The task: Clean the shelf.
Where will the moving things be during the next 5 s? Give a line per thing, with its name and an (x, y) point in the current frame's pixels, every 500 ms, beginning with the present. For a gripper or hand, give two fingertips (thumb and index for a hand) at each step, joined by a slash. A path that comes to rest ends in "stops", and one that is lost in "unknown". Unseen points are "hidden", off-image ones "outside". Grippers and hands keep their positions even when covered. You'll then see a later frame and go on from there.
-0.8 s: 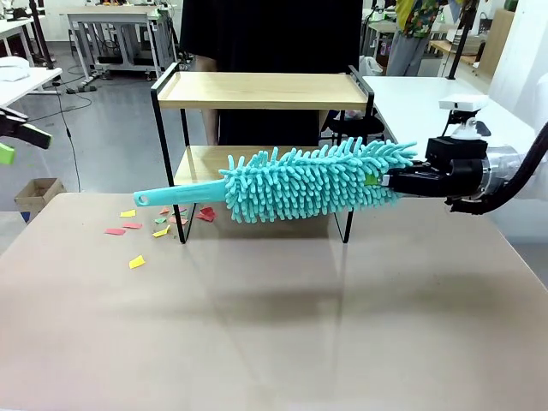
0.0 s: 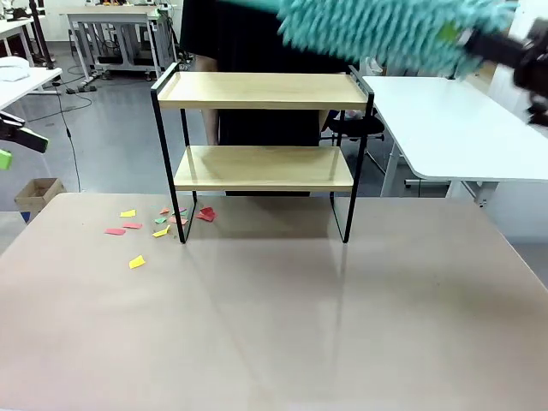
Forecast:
teal microfiber duster: (375, 22) (509, 9) (505, 51) (491, 111) (490, 113) (489, 114) (488, 114) (487, 114) (485, 112) (483, 107) (479, 100)
right gripper: (439, 32)/(442, 25) outside outside (517, 124)/(525, 118) (516, 126)/(524, 120) (515, 127)/(523, 121) (515, 127)/(523, 121) (515, 127)/(526, 119) (513, 126)/(533, 115) outside outside
human hand on the right: outside outside outside outside outside outside outside (448, 85)/(432, 108) (444, 84)/(430, 107) (437, 82)/(424, 104) (431, 78)/(420, 102)

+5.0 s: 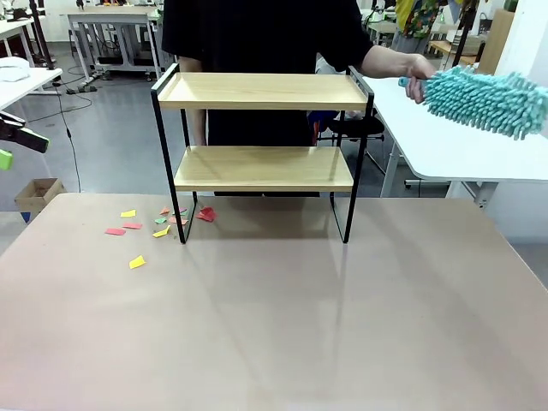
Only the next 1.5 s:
teal microfiber duster: (479, 100) (405, 160) hidden hidden
human hand on the right: (431, 78)/(420, 102) (383, 136)/(373, 143) outside outside

